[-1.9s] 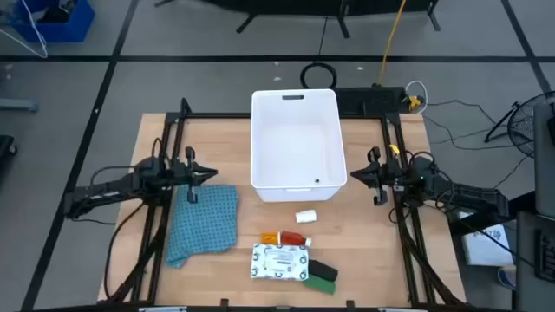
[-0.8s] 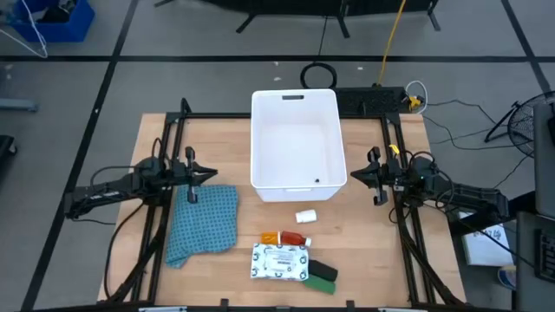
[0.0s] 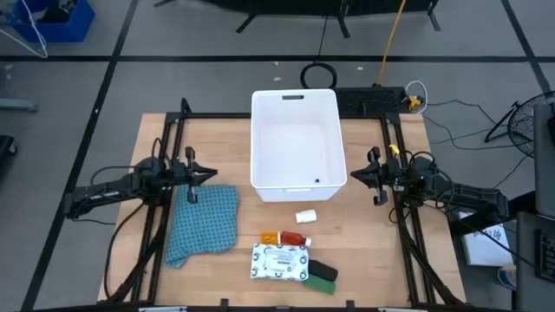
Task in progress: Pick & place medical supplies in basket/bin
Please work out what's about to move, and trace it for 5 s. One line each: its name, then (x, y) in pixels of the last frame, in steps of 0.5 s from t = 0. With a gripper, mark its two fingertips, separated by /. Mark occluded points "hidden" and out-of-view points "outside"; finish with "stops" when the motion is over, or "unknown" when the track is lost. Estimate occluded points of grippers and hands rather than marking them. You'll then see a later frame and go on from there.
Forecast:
robot's right gripper: (350, 174)/(350, 174) (350, 174)/(350, 174) (350, 174)/(350, 174) (356, 170)/(356, 170) (356, 170)/(356, 170) (355, 171)/(355, 171) (356, 177)/(356, 177) (338, 199)/(338, 198) (324, 248)/(322, 236) (324, 262)/(324, 249) (325, 277)/(325, 264)

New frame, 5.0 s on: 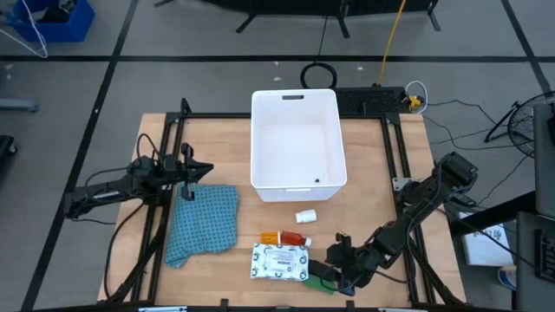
black bandage roll: (323, 270) (323, 270) (323, 270) (323, 269) (323, 255) (340, 204) (324, 138) (296, 120) (287, 130) (291, 134) (296, 139)
robot's right gripper: (325, 277)/(325, 264) (323, 274)/(324, 261) (321, 278)/(322, 266) (324, 276)/(325, 267) (319, 262)/(319, 257) (341, 215)/(340, 210) (324, 143)/(325, 138) (287, 122)/(288, 119) (287, 138)/(287, 136) (292, 149)/(292, 145) (294, 148)/(295, 137)

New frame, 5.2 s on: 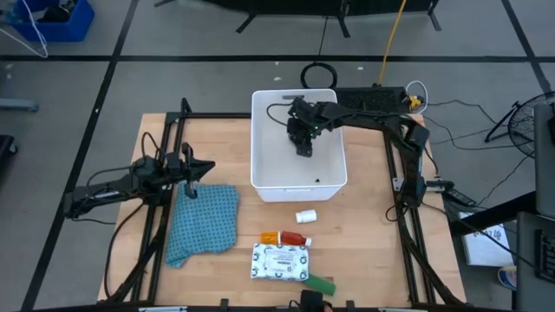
robot's left gripper: (215, 163)/(215, 164) (212, 155)/(212, 157) (209, 153)/(210, 155) (212, 156)/(212, 158) (214, 159)/(215, 160) (216, 161)/(216, 162) (219, 175)/(218, 177) (254, 224)/(254, 226) (273, 230)/(273, 243) stops
robot's right gripper: (297, 144)/(299, 132) (324, 124)/(325, 120) (341, 163)/(341, 163) (334, 200)/(334, 200) (342, 194)/(342, 194) (349, 194)/(349, 194) (349, 186)/(349, 186) stops

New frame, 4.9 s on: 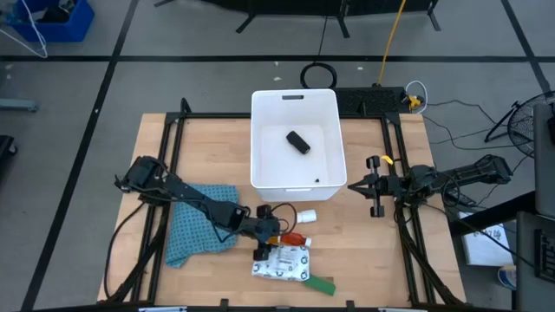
orange pill bottle: (271, 237) (270, 238) (271, 233) (264, 223) (238, 174) (226, 145) (253, 131) hidden hidden hidden (301, 127)
robot's left gripper: (276, 229)/(275, 246) (276, 236)/(274, 244) (279, 230)/(276, 240) (271, 219)/(267, 230) (239, 157)/(238, 169) (224, 136)/(226, 145) (252, 123)/(253, 131) (296, 126)/(298, 133) (295, 151)/(298, 158) (293, 155)/(295, 161) (305, 124)/(307, 132)

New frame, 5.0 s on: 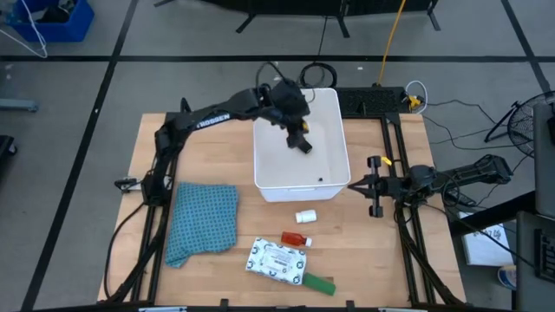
orange pill bottle: (301, 127) (304, 146) (300, 157) (300, 159) (301, 158) (302, 157) (299, 163) (296, 168) (299, 162) (301, 158) (301, 158)
robot's left gripper: (305, 124)/(307, 132) (308, 147)/(309, 153) (306, 156)/(307, 162) (306, 153)/(308, 164) (302, 125)/(303, 142) (307, 146)/(308, 155) (304, 157)/(305, 172) (298, 154)/(298, 173) (302, 148)/(301, 168) (259, 131)/(259, 150) (235, 169)/(235, 169)

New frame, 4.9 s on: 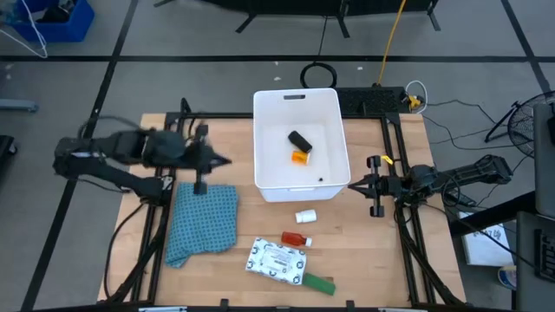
red medicine bottle with white cap: (295, 239) (295, 239) (295, 239) (295, 239) (295, 239) (295, 239) (295, 239) (294, 241) (310, 228) (331, 211) (344, 203)
robot's left gripper: (233, 160)/(233, 161) (227, 180)/(227, 180) stops
robot's right gripper: (349, 186)/(349, 186) (346, 188)/(346, 188) (347, 187)/(347, 187) (318, 206)/(318, 206) (297, 241)/(296, 228) (303, 251)/(304, 236) (304, 251)/(305, 238) (304, 248)/(305, 240) (307, 242)/(306, 234) (340, 213)/(339, 204) (355, 208)/(353, 200)

